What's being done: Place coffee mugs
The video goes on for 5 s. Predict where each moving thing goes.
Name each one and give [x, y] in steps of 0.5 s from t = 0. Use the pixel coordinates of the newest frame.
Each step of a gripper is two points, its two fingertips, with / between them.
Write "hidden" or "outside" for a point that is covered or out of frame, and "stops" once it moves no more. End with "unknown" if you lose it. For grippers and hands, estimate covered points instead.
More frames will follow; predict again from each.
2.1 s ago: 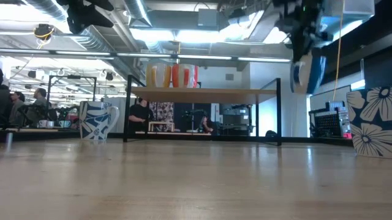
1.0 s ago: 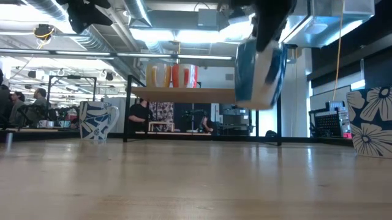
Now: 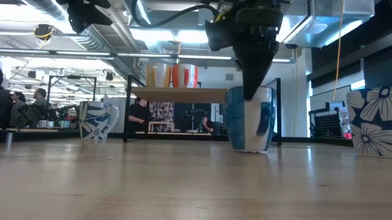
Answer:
blue and white striped mug: [251, 119] [250, 119] [250, 120] [250, 120] [250, 120] [250, 120] [250, 120] [245, 103] [240, 81] [234, 59] [227, 54]
robot's right gripper: [246, 100]/[246, 100] [245, 100]/[245, 100] [247, 103]/[247, 105] [237, 30]/[247, 41] [254, 48]/[285, 59] [249, 88]/[278, 98] [245, 103]/[271, 112] [240, 128]/[264, 135] [251, 129]/[254, 130] [242, 76]/[244, 76] [223, 35]/[225, 35]

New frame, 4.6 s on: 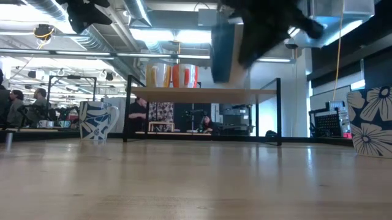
blue and white striped mug: [233, 55] [226, 53] [218, 52] [214, 64] [211, 74] stops
robot's right gripper: [240, 60]/[242, 61] [224, 35]/[227, 36] [223, 54]/[225, 54] [219, 66]/[220, 66] [216, 77]/[217, 77] [213, 81]/[214, 81] [212, 81]/[215, 81] [210, 80]/[215, 81] [205, 74]/[217, 76] [206, 29]/[217, 32] outside

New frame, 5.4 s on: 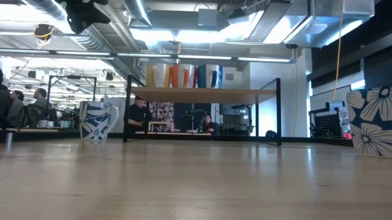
navy mug with white flowers: [377, 122] [377, 122] [377, 122] [377, 122] [360, 116] [343, 110] [289, 110] [234, 110] [221, 112] [218, 115] [216, 118]
robot's left gripper: [109, 21]/[106, 5] [105, 25]/[102, 9] [106, 25]/[102, 9] [106, 25]/[103, 10] [106, 25]/[103, 10] [106, 25]/[103, 10] [108, 27]/[105, 13] [108, 27]/[106, 11] [108, 27]/[106, 12] [108, 28]/[107, 13] [117, 34]/[116, 19]
robot's right gripper: outside [353, 35]/[376, 41] outside outside outside [359, 97]/[364, 99] [273, 79]/[276, 81] [236, 94]/[240, 95] [237, 101]/[242, 103] [223, 96]/[239, 102] [242, 15]/[254, 30]

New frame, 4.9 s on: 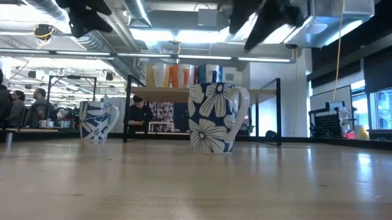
navy mug with white flowers: [216, 118] [216, 118] [216, 118] [216, 118] [216, 118] [208, 103] [190, 68] [163, 40] [148, 40] [147, 54] [145, 66]
robot's left gripper: [112, 30]/[110, 15] [149, 49]/[153, 33] [180, 62]/[192, 50] [183, 92]/[199, 83] [186, 107]/[202, 100] [190, 105]/[199, 101] [190, 92]/[191, 91] [152, 36]/[153, 35] [137, 35]/[137, 34] [141, 52]/[142, 51] [141, 61]/[142, 61]
robot's right gripper: [231, 34]/[246, 47] [315, 17]/[321, 34] [346, 40]/[345, 52] [347, 40]/[344, 52] [347, 40]/[344, 52] [345, 40]/[343, 52] [345, 40]/[342, 52] [321, 50]/[324, 59] [299, 64]/[307, 69] stops

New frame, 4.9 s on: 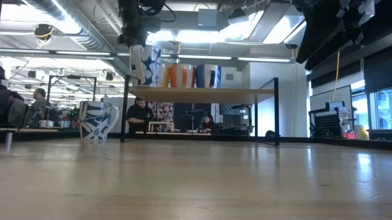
blue and white abstract-patterned mug: [97, 121] [97, 121] [97, 121] [97, 121] [97, 121] [97, 121] [97, 121] [97, 121] [97, 121] [94, 121] [89, 120]
robot's left gripper: [141, 61]/[142, 61] [142, 61]/[142, 61] [142, 61]/[143, 61] [142, 58]/[145, 57] [139, 15]/[142, 12] outside [56, 14]/[55, 4] [86, 50]/[91, 49] [90, 79]/[96, 79] [84, 97]/[90, 97] [76, 101]/[82, 102]
robot's right gripper: [297, 63]/[306, 69] [296, 63]/[305, 68] [297, 63]/[305, 68] [297, 63]/[305, 68] [297, 63]/[305, 68] [298, 63]/[304, 67] [293, 58]/[296, 64] [291, 57]/[295, 63] [288, 54]/[293, 62] stops

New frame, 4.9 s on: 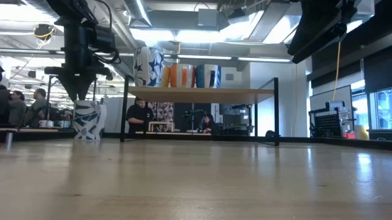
blue and white abstract-patterned mug: [89, 120] [87, 120] [81, 98] [82, 68] [103, 42] [133, 57] [150, 89] [157, 105] [159, 111] stops
robot's left gripper: [75, 101]/[82, 102] [71, 111]/[77, 112] [74, 108]/[75, 108] [64, 59]/[65, 59] [95, 39]/[96, 38] [124, 54]/[125, 53] [138, 80]/[139, 79] [144, 96]/[145, 96] [144, 99]/[145, 99] [143, 99]/[150, 98] [152, 45]/[156, 38]
robot's right gripper: [288, 54]/[293, 62] [286, 52]/[291, 60] [286, 52]/[292, 60] [288, 52]/[293, 61] [287, 51]/[292, 61] [287, 52]/[292, 61] [288, 53]/[293, 61] [288, 54]/[293, 61] [288, 54]/[293, 61] [289, 52]/[293, 62] [283, 22]/[287, 45]

